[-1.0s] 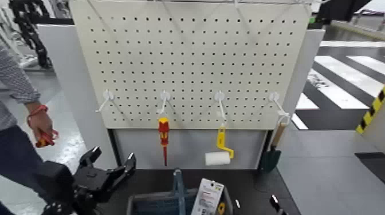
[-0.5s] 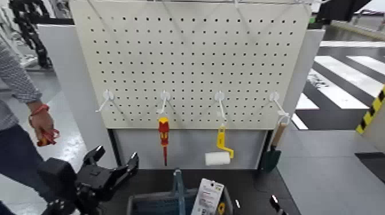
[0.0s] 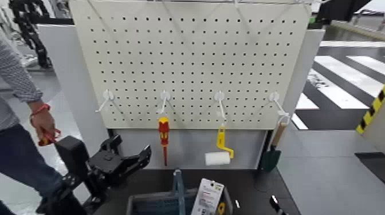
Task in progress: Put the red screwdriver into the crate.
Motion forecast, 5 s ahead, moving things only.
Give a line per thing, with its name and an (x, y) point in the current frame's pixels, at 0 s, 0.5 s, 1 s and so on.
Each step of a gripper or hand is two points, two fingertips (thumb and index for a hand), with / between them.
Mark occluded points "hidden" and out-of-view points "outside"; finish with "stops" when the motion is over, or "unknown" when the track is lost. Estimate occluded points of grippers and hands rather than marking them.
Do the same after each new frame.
red and yellow screwdriver: (164, 139) (164, 139) (164, 139) (164, 139) (164, 139) (163, 138) (160, 137) (153, 146) (150, 158) (160, 183) (165, 204)
red and yellow hand tool: (49, 138) (49, 138) (50, 138) (50, 137) (50, 137) (50, 137) (50, 136) (58, 128) (64, 123) hidden hidden
hand on the right: (42, 139)/(54, 139) (42, 139)/(54, 139) (43, 139)/(55, 138) (44, 138)/(56, 138) (43, 138)/(55, 138) (43, 138)/(55, 138) (44, 137)/(55, 136) (52, 130)/(62, 129) (59, 124)/(68, 123) outside outside
robot's left gripper: (120, 141)/(148, 151) (135, 134)/(159, 145) (151, 131)/(172, 143) (159, 129)/(175, 139) (166, 130)/(171, 133) (165, 129)/(170, 132) (162, 127)/(167, 130) (151, 135)/(156, 138) (153, 150)/(157, 152) (161, 172)/(165, 174) (167, 197)/(170, 199)

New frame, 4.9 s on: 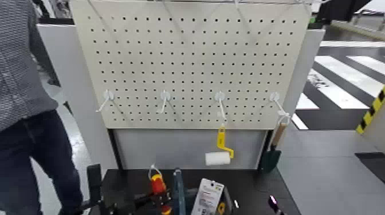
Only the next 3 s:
hand on the left: outside outside outside outside (70, 185)/(82, 195) (99, 170)/(111, 181) (128, 159)/(137, 170)
robot's left gripper: (166, 193)/(169, 195) (169, 206)/(172, 208) (160, 205)/(168, 211) (144, 181)/(155, 192) (122, 153)/(142, 164) (107, 167)/(138, 174) (105, 191)/(138, 195)

